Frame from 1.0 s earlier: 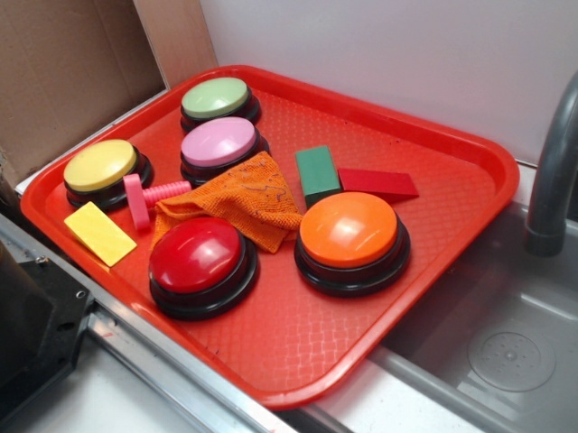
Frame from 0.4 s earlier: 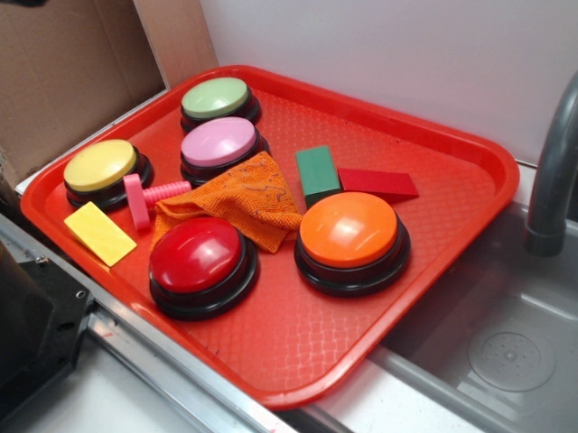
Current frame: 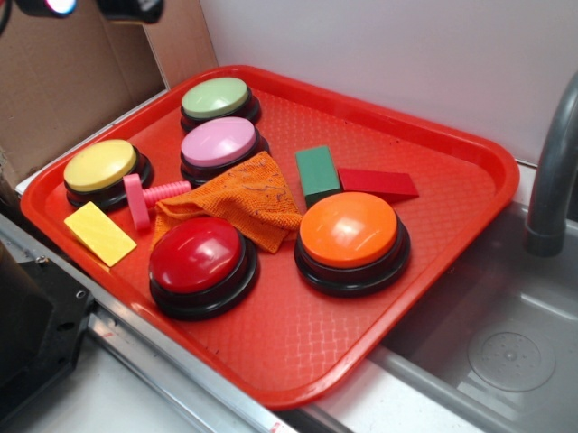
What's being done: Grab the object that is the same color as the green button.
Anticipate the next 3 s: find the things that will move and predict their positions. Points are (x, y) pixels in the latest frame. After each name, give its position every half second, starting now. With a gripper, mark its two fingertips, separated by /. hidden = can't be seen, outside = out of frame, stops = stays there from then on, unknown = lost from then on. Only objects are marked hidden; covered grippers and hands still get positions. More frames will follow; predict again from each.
green block: (318, 176) (318, 176) (318, 176) (318, 176) (318, 176) (300, 161) (266, 124)
robot's right gripper: (81, 18)/(150, 23) (202, 91)/(279, 84) (278, 151)/(349, 144) (296, 172)/(364, 166) (301, 181)/(361, 175) (299, 162)/(351, 162) (248, 86)/(296, 102)

